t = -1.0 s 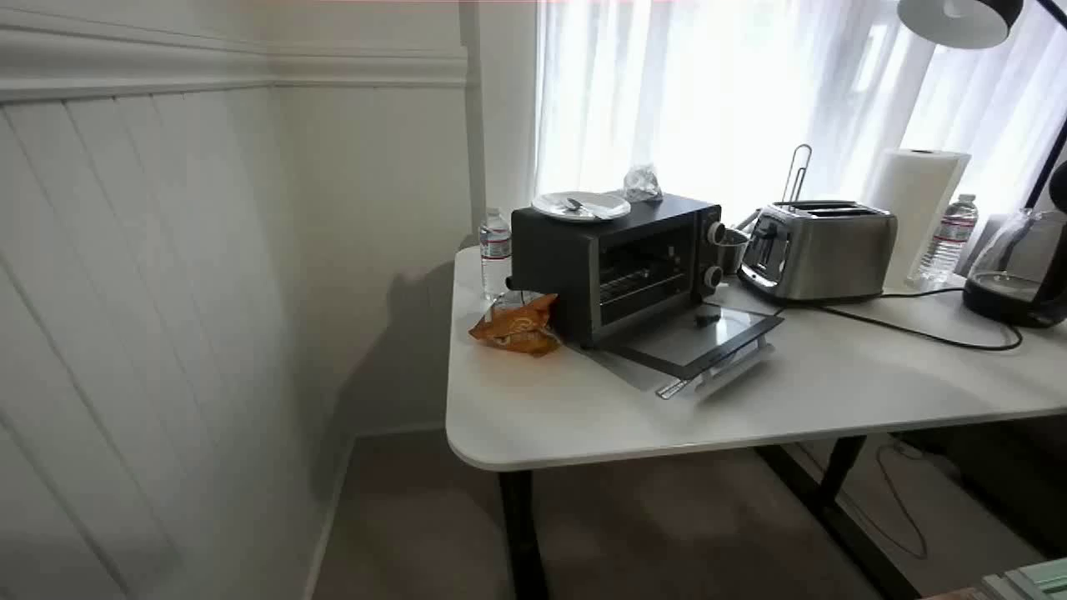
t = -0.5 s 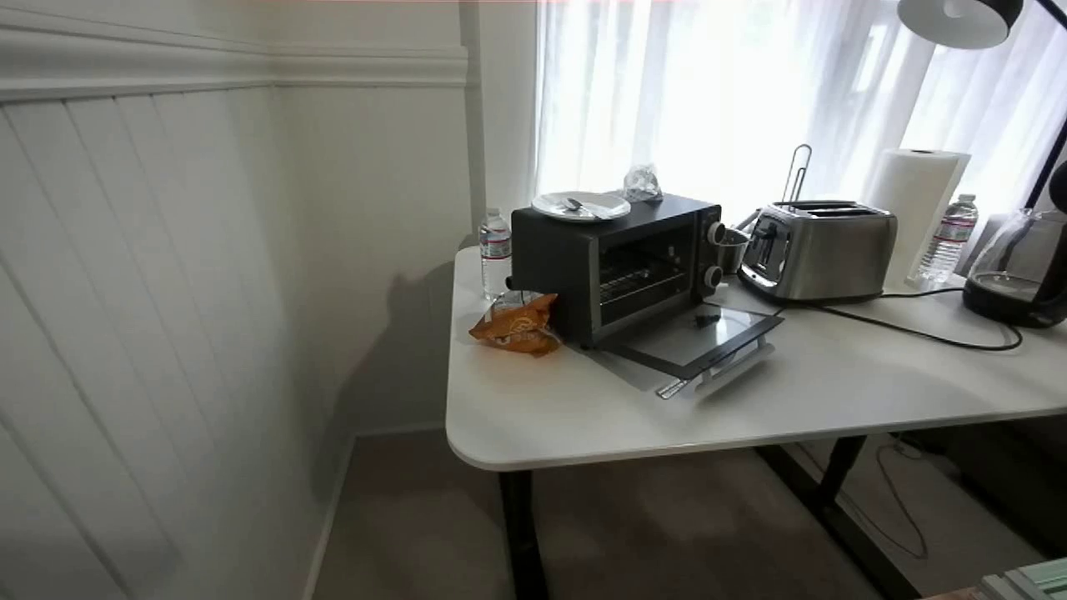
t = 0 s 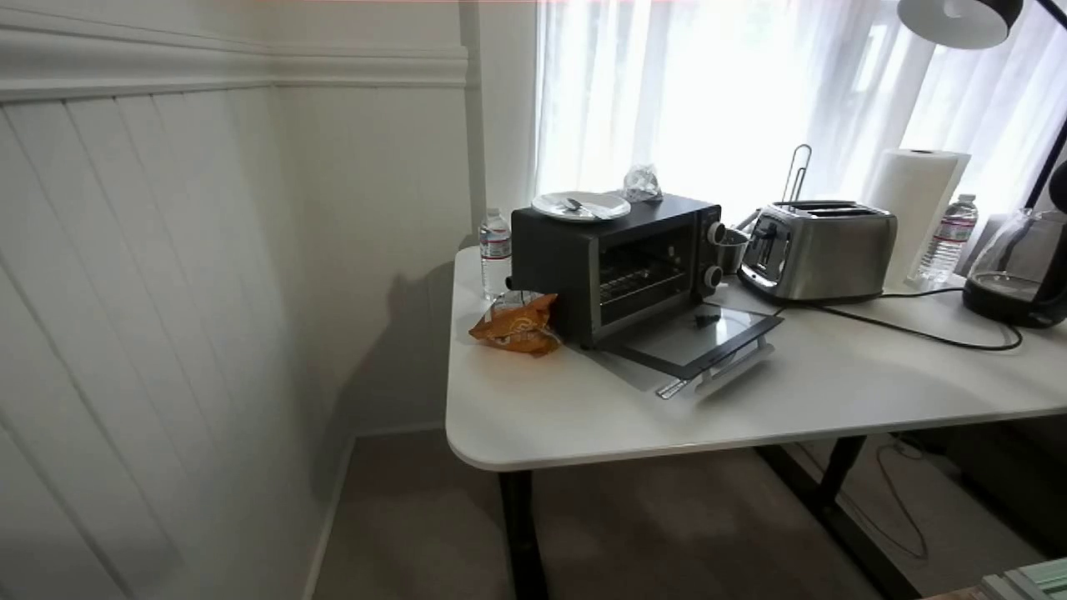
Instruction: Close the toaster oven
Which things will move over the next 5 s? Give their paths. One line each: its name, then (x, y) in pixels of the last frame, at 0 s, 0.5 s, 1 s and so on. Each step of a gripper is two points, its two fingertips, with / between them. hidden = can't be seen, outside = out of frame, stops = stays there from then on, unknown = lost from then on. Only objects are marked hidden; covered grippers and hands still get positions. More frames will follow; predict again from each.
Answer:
gripper: outside outside outside/(1031, 179) (968, 225)/(926, 199) (925, 299)/(883, 274) (914, 324)/(875, 296) (913, 324)/(873, 296) (870, 334)/(827, 302) (815, 329)/(795, 313) (793, 336)/(793, 336) (786, 346)/(786, 346)

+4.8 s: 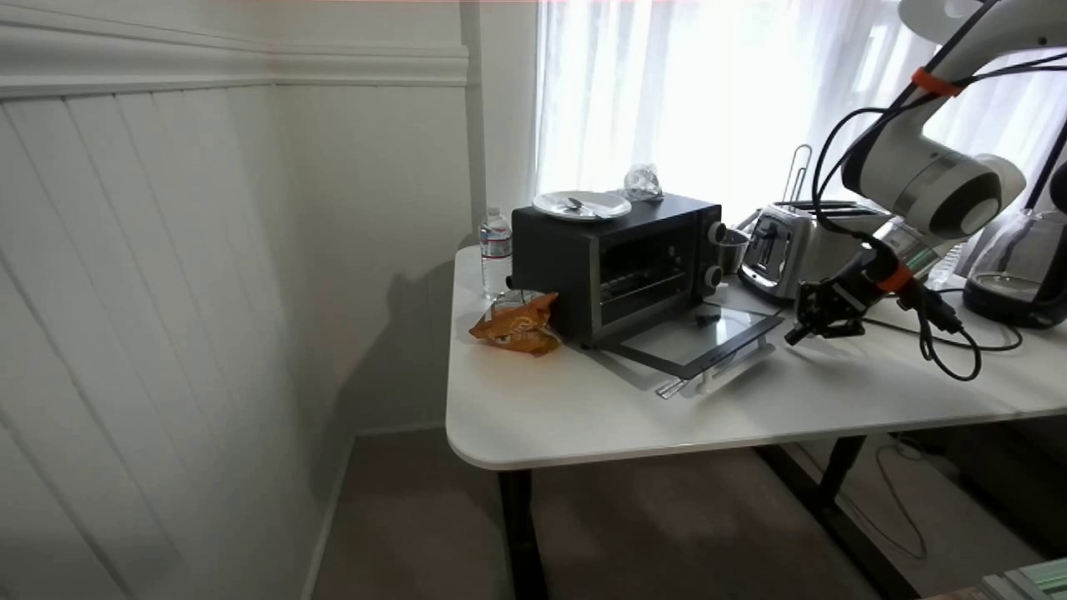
toaster oven glass door: (694, 338) (694, 338) (694, 338) (693, 333) (689, 320) (681, 304) (671, 293) (663, 286) (658, 282) (654, 279) (650, 277)
gripper: (790, 344)/(789, 344) (783, 341)/(783, 340) (779, 333)/(779, 332) (778, 327)/(778, 326) (771, 306)/(771, 305) (755, 271)/(755, 271) (744, 253)/(744, 252) (730, 239)/(730, 239) (723, 231)/(723, 230) (721, 230)/(721, 230) (748, 232)/(748, 231)

